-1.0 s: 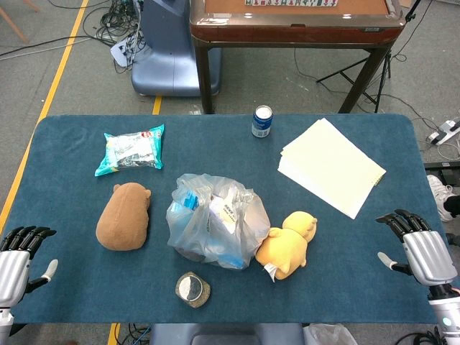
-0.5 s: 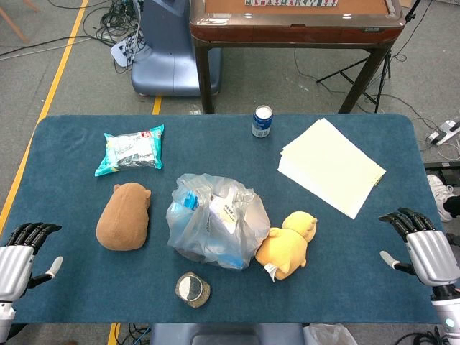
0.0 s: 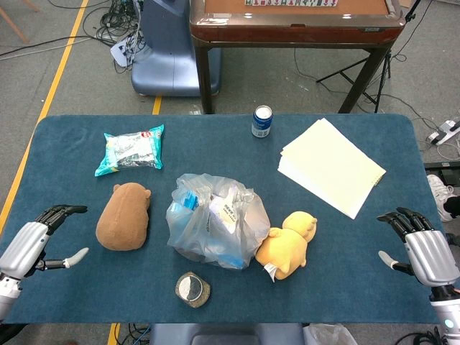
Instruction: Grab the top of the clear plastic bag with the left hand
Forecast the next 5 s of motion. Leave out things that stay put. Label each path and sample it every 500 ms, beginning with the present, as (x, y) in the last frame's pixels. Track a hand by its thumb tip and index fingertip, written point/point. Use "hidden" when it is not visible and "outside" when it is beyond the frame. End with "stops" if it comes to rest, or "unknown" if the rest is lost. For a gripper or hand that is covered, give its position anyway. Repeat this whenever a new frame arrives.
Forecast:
clear plastic bag with contents: (217, 221) (217, 221) (217, 221) (218, 221) (218, 221) (219, 221) (222, 221) (223, 223) (233, 234) (224, 222) (203, 196)
yellow plush duck: (287, 245) (287, 245) (287, 245) (287, 245) (287, 245) (287, 245) (287, 245) (288, 246) (300, 252) (292, 251) (270, 245)
left robot hand: (88, 249)/(87, 209) (114, 243)/(149, 209) (160, 238)/(189, 206) (175, 229)/(213, 201) (202, 231)/(234, 211) (219, 232)/(253, 222) (244, 228)/(267, 227) (256, 235)/(274, 231) (251, 223)/(252, 225) (227, 193)/(225, 190) (200, 159)/(197, 156)
right robot hand: (379, 252)/(377, 218) (381, 252)/(379, 218) (385, 254)/(385, 220) (387, 254)/(386, 220) (390, 255)/(389, 221) (392, 256)/(392, 221) (395, 256)/(396, 222) (397, 257)/(398, 222) (395, 257)/(396, 223) stops

